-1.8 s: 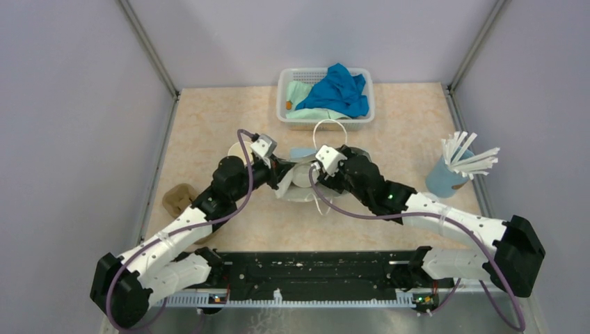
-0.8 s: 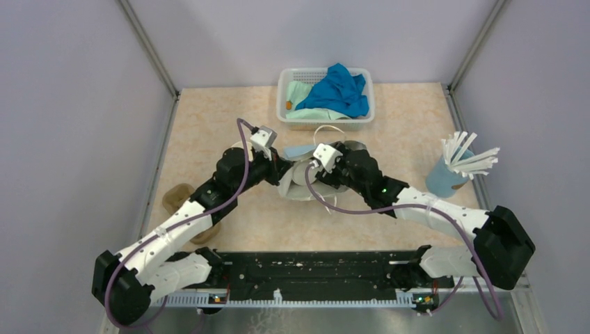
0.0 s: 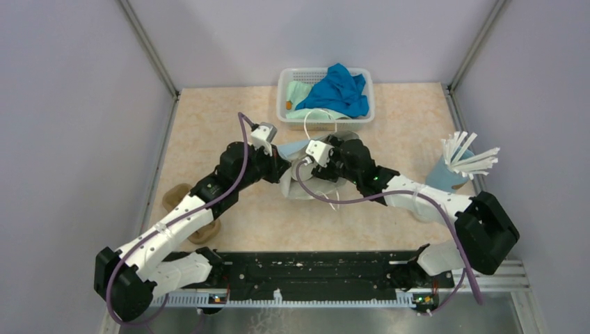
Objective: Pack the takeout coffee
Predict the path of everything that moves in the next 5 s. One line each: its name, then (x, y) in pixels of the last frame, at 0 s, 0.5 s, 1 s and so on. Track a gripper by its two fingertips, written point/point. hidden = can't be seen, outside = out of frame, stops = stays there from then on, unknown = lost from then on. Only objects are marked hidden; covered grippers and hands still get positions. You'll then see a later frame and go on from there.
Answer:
light blue paper bag: (317, 168) (318, 168) (320, 167) (321, 167) (323, 167) (322, 161) (317, 155) stops
coffee cup with white lid: hidden hidden hidden hidden (339, 173) (334, 167) (330, 160) stops
robot's left gripper: (291, 164)/(291, 164) (291, 163)/(291, 163) (289, 155)/(289, 155) (289, 156)/(289, 156) (290, 155)/(290, 155) (284, 147)/(284, 147) (272, 137)/(291, 131) (255, 133)/(279, 137) (259, 135)/(283, 147) stops
robot's right gripper: (323, 164)/(332, 144) (324, 164)/(334, 141) (325, 167)/(338, 142) (327, 177)/(341, 151) (322, 169)/(341, 144) (356, 114)/(392, 101) (388, 120)/(424, 118) (422, 131)/(449, 139) (437, 157)/(459, 161) (443, 161)/(456, 162) (448, 162)/(451, 162)

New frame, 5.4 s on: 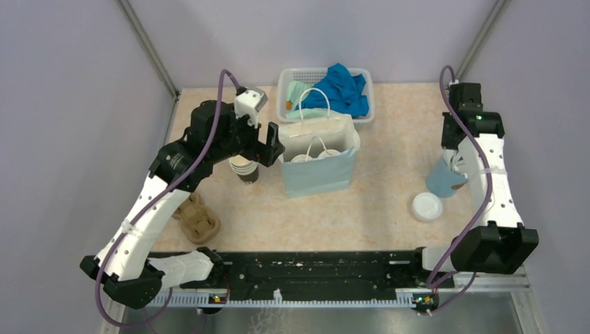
white wrapped straw: (457, 161) (465, 146) (388, 104) (330, 111) (319, 125) (317, 141) (321, 149) stops
robot's right gripper: (456, 147)/(457, 147) (478, 120)/(478, 120) (409, 90)/(409, 91) (354, 92)/(354, 92) (335, 106)/(335, 106) (322, 118)/(322, 118) (325, 115)/(347, 108) (447, 149)/(466, 159) (446, 163)/(458, 166) (449, 165)/(453, 166) (464, 157)/(465, 157)

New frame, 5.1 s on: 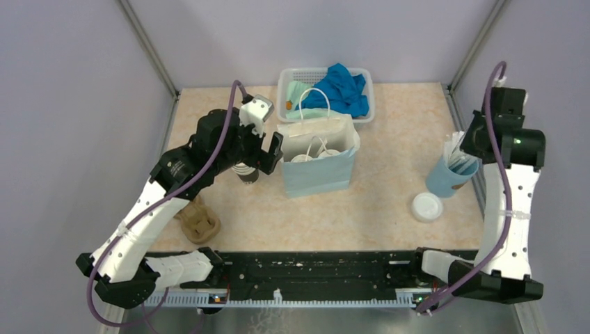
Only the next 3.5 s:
white wrapped straw: (459, 149) (448, 107) (389, 118) (330, 129) (323, 149) (324, 152) (319, 155) (319, 155)
robot's left gripper: (255, 137)/(281, 153) (255, 136)/(281, 152) (246, 133)/(274, 147) (237, 129)/(267, 141) (237, 128)/(267, 140) (237, 127)/(267, 138) (240, 126)/(270, 136) (199, 90)/(230, 100)
robot's right gripper: (473, 148)/(473, 148) (458, 109)/(459, 109) (372, 111)/(372, 112) (362, 122)/(362, 122) (337, 144)/(337, 144) (333, 134)/(344, 134) (380, 115)/(410, 118) (442, 101)/(475, 102)

